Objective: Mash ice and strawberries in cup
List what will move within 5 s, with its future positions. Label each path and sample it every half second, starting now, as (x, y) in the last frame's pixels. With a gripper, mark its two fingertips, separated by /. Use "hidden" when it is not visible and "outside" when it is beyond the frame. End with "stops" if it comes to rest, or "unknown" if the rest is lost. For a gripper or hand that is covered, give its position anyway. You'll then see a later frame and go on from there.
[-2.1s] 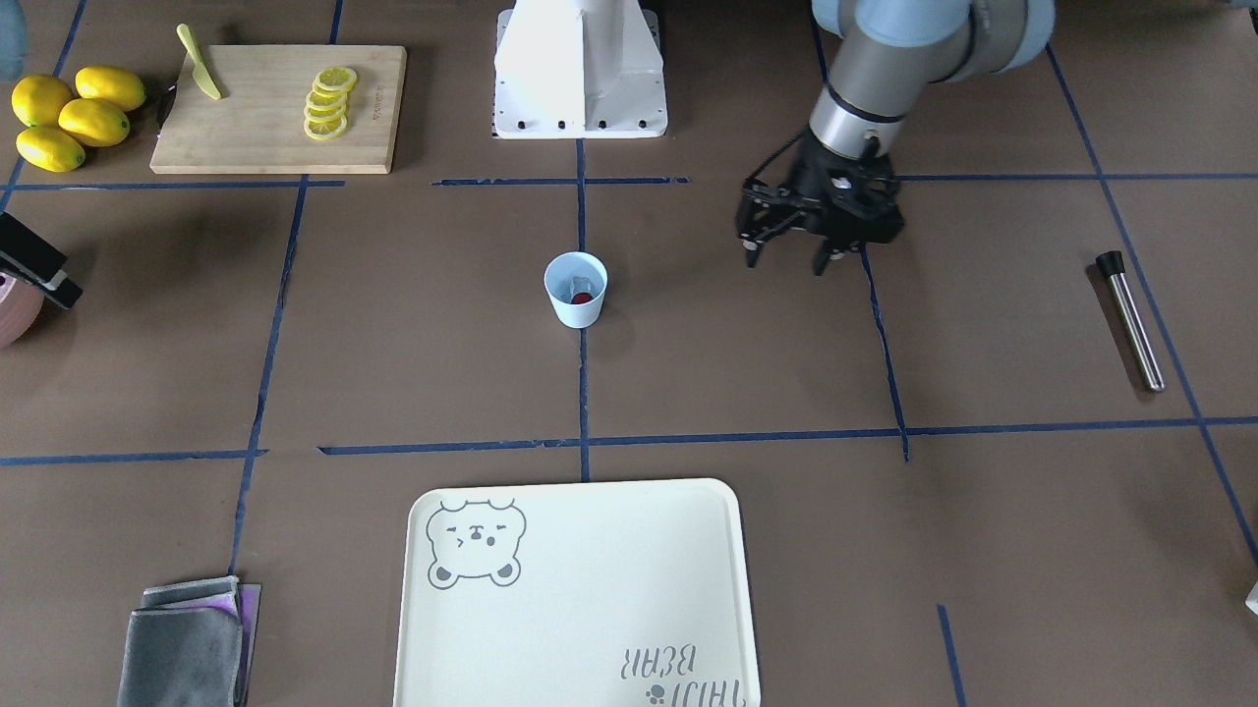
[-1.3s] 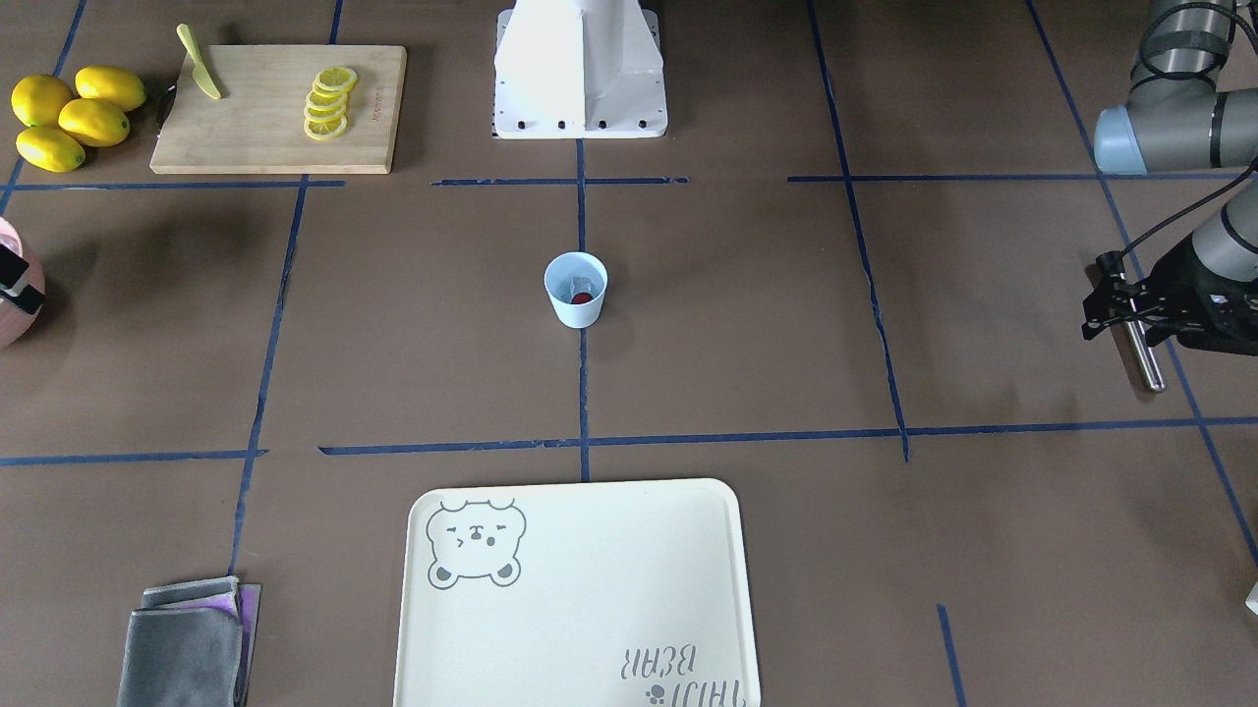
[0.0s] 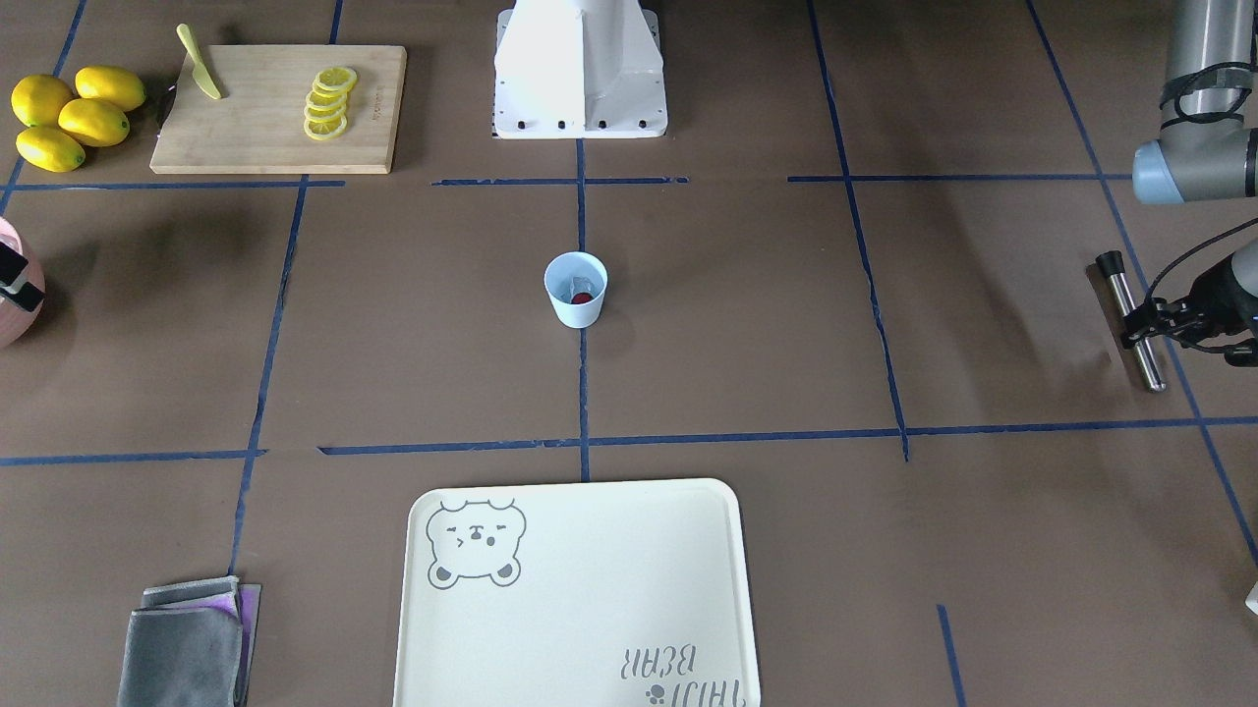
steel muddler with black tip: (1130, 320) (1130, 320) (1130, 320) (1131, 320) (1133, 320) (1059, 313) (904, 298) (746, 274) (638, 233) (560, 199) (560, 213)
robot's left gripper: (1178, 342)/(1124, 342) (1177, 344)/(1122, 343) (1176, 345)/(1122, 344) (1169, 345)/(1125, 345) (1159, 347)/(1126, 346) (1145, 347)/(1126, 347) (1029, 350)/(1010, 344) (730, 291)/(711, 276) (578, 231)/(559, 210) (540, 215)/(522, 197) (552, 240)/(533, 221)

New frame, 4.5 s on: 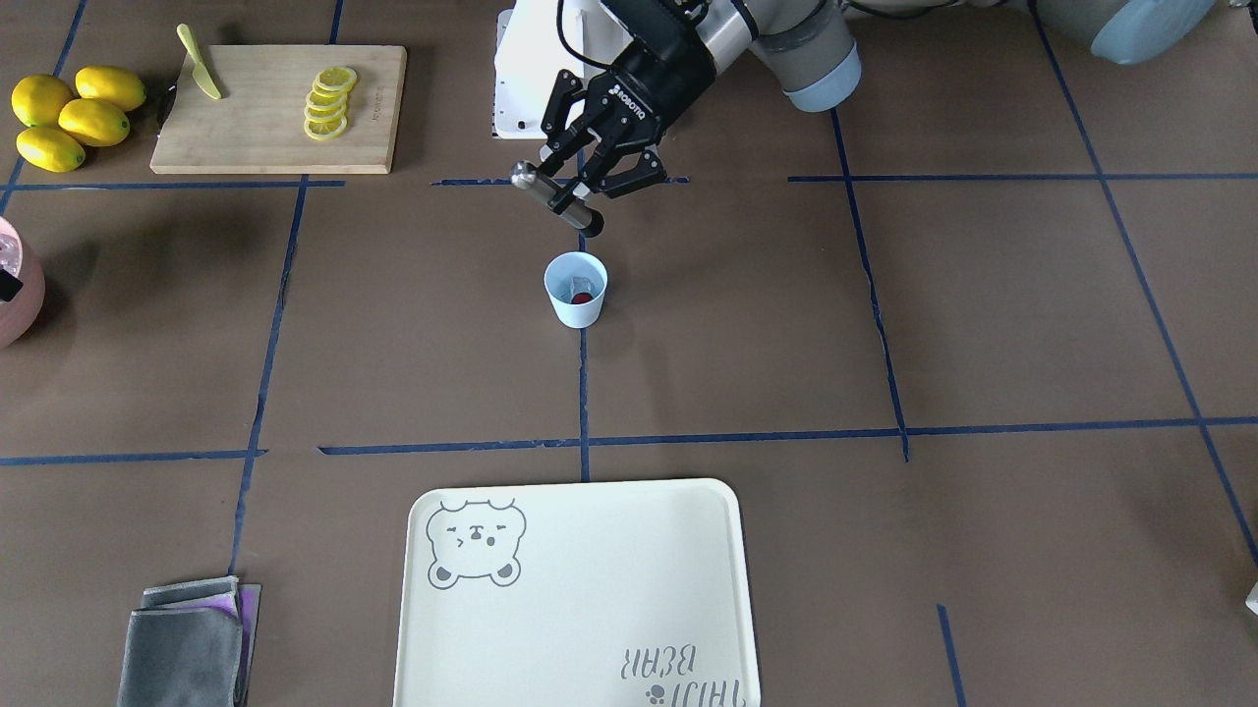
steel muddler with black tip: (558, 198) (560, 214) (561, 229) (562, 242) (564, 247) (565, 252) (581, 258) (621, 265) (662, 272) (742, 290) (929, 332)
robot's left gripper: (540, 216)/(522, 198) (552, 240)/(533, 221) (553, 237)/(536, 219) (557, 248)/(541, 230) (563, 260)/(547, 243) (561, 256)/(545, 239) (551, 246)/(535, 228) (542, 225)/(522, 209) (588, 231)/(565, 219) (733, 316)/(707, 309) (945, 362)/(919, 357)

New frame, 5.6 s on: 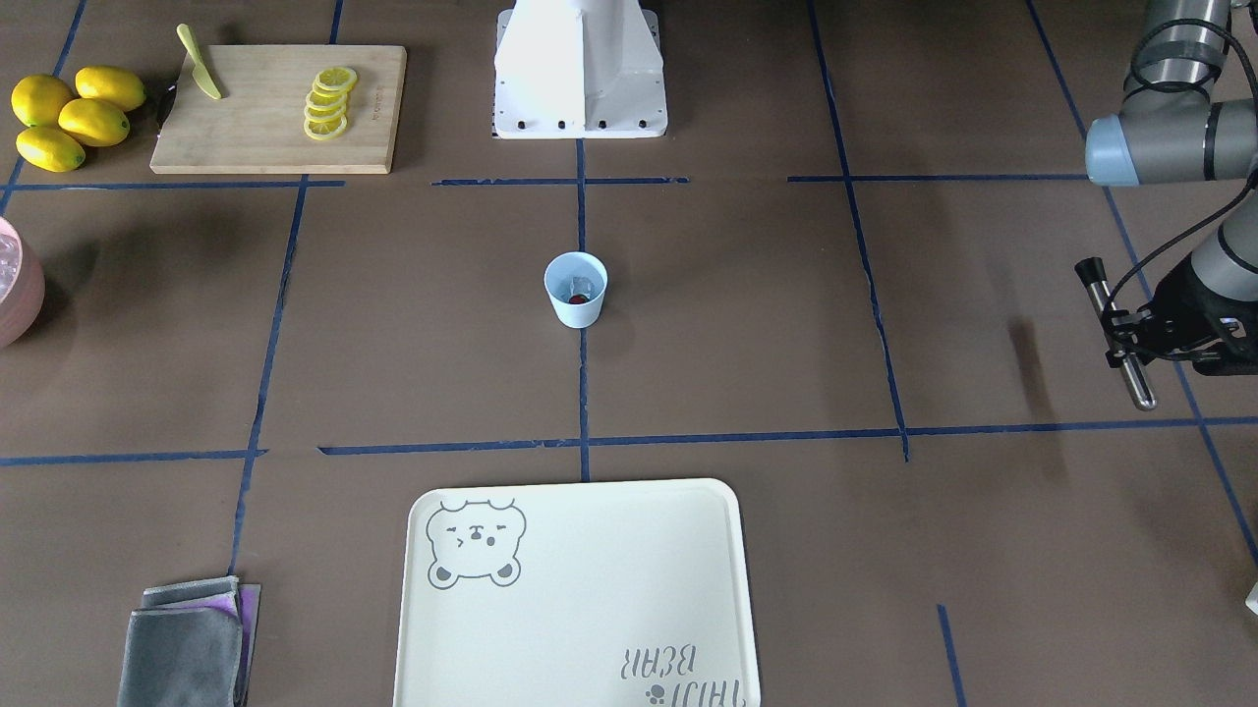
steel muddler with black tip: (1114, 332) (1143, 329) stops
robot's left gripper: (1130, 362)/(1108, 362) (1160, 357)/(1138, 358) (1163, 354)/(1142, 355) (1164, 349)/(1144, 350) (1164, 349)/(1143, 350) (1164, 349)/(1143, 350) (1181, 348)/(1131, 350) (1191, 349)/(1122, 349) outside/(1230, 320) outside outside

